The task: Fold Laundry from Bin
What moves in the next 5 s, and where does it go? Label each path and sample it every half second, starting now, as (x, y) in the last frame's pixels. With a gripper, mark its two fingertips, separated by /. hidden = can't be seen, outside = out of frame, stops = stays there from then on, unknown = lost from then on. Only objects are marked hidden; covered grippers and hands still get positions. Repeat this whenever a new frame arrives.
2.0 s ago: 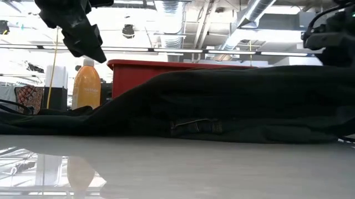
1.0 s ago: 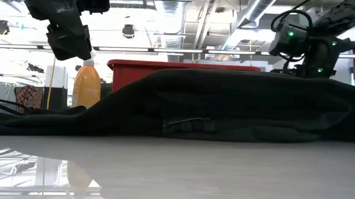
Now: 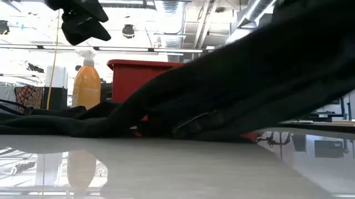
black garment: (205, 83) (204, 88) (202, 94) (207, 88) (195, 80) (150, 80) (153, 83) (150, 87) (136, 85) (125, 86) (128, 102)
folded blue jeans: (255, 83) (256, 93) (258, 105) (258, 105) (258, 103) (260, 97) (277, 99) stops
folded gray-green garment: (261, 115) (263, 125) (263, 137) (263, 137) (263, 137) (263, 137) (277, 138) stops
robot's left gripper: (109, 36)/(106, 19) (117, 47)/(113, 33) (116, 52)/(109, 38) (126, 46)/(121, 32) (186, 64)/(190, 51) (204, 45)/(210, 34) (237, 36)/(244, 19) (173, 62)/(175, 57) (100, 6)/outside stops
robot's right gripper: (332, 62)/(330, 64) (347, 62)/(346, 65) outside outside outside outside outside outside outside (105, 23)/(106, 30) (113, 42)/(121, 58)

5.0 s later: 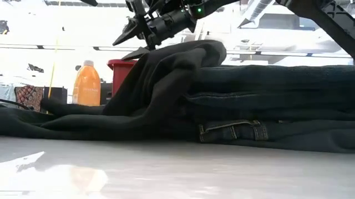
black garment: (128, 102) (128, 102) (128, 102) (128, 102) (122, 98) (114, 91) (105, 99) (100, 99) (100, 99) (101, 100) (103, 101)
folded blue jeans: (277, 99) (277, 99) (277, 99) (277, 99) (277, 99) (277, 99) (277, 99) (277, 99) (277, 99) (280, 100) (286, 102)
robot's left gripper: (99, 3)/outside (81, 42)/(74, 35) (67, 99)/(51, 101) (71, 117)/(63, 121) (84, 63)/(84, 63) (52, 40)/(52, 40) (23, 99)/(23, 99) (29, 104)/(29, 105) (43, 91)/(45, 92) (60, 83)/(65, 83) (58, 84)/(62, 85)
robot's right gripper: (113, 42)/(121, 58) (154, 11)/(160, 27) outside/(225, 3) (243, 10)/(249, 26) outside outside/(196, 17) (195, 32)/(198, 43) (171, 6)/(178, 21) (210, 34)/(216, 45) (264, 98)/(269, 105) (288, 116)/(288, 116)

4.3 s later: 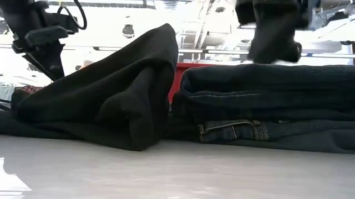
black garment: (100, 99) (102, 101) (105, 102) (107, 103) (108, 106) (109, 108) (115, 107) (122, 109) (127, 115) (132, 121) (149, 124)
folded blue jeans: (277, 99) (283, 101) (289, 103) (294, 105) stops
folded gray-green garment: (277, 138) (278, 133) (279, 129) (280, 125) (280, 125) (280, 125) (280, 125) (280, 125) (280, 125) (280, 125) hidden
robot's left gripper: (59, 81)/(63, 82) (58, 84)/(63, 85) (58, 84)/(62, 84) (76, 93)/(81, 94) (80, 94)/(85, 95) (81, 108)/(85, 113) (91, 116)/(96, 122) (97, 104)/(103, 108) (93, 92)/(100, 92) (82, 112)/(86, 117) (79, 104)/(83, 109)
robot's right gripper: (246, 57)/(250, 70) (301, 120)/(302, 121) (288, 105)/(288, 105) (225, 43)/(229, 48) (165, 56)/(179, 74) (172, 51)/(188, 69) outside/(180, 19) (166, 100)/(167, 101) (186, 75)/(187, 75) (124, 94)/(124, 95) (114, 145)/(115, 145)

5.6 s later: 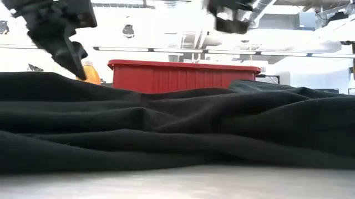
black garment: (172, 128) (172, 128) (172, 128) (163, 127) (154, 127) (153, 127) (153, 127) (151, 127) (152, 127) (161, 122) (144, 126)
robot's left gripper: (87, 77)/(82, 70) (69, 111)/(54, 110) (61, 120)/(59, 120) (71, 92)/(71, 92) (70, 99)/(67, 99) (25, 67)/outside outside outside outside outside outside
robot's right gripper: (197, 9)/(197, 10) (238, 8)/(238, 11) (255, 16)/(255, 19) (258, 29)/(258, 32) (244, 41)/(245, 44) (273, 68)/(267, 83) (290, 158)/(280, 156) (278, 155)/(269, 153) (281, 157)/(278, 156) (297, 80)/(297, 80) outside

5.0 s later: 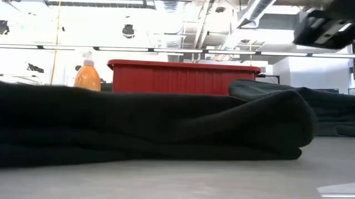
black garment: (144, 126) (147, 130) (147, 131) (147, 131) (154, 134) (166, 141) (166, 142) (162, 139) (155, 136) stops
robot's left gripper: outside outside (114, 63)/(108, 56) (200, 84)/(198, 77) (211, 121)/(213, 119) (204, 124)/(206, 123) (180, 95)/(178, 90) (162, 132)/(161, 132) (170, 91)/(169, 90) (152, 83)/(149, 78) (136, 99)/(129, 88)
robot's right gripper: outside (257, 94)/(257, 95) (251, 131)/(251, 132) (243, 130)/(243, 131) (295, 165)/(295, 165) outside (290, 33)/(290, 35) (300, 134)/(300, 134) (268, 54)/(270, 58) (266, 86)/(281, 103) (254, 113)/(274, 134)

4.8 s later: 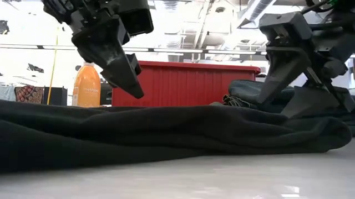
black garment: (155, 136) (155, 135) (171, 125) (220, 117) (240, 114) (216, 110) (226, 114) (267, 114) (266, 119) (255, 118) (251, 115)
robot's left gripper: (140, 93)/(134, 83) (133, 104)/(126, 93) (144, 109)/(138, 100) (234, 129)/(240, 117) (220, 130)/(220, 120) (143, 77)/(130, 65) (108, 119)/(99, 105) (172, 146)/(170, 135) (167, 131)/(163, 114) (166, 63)/(159, 50) (164, 69)/(157, 57)
robot's right gripper: (255, 108)/(276, 128) (233, 125)/(252, 147) (240, 94)/(242, 97) outside outside (249, 14)/(249, 17) outside/(237, 2) (246, 3)/(246, 6) (228, 62)/(229, 67) (197, 50)/(204, 66) outside/(220, 11)

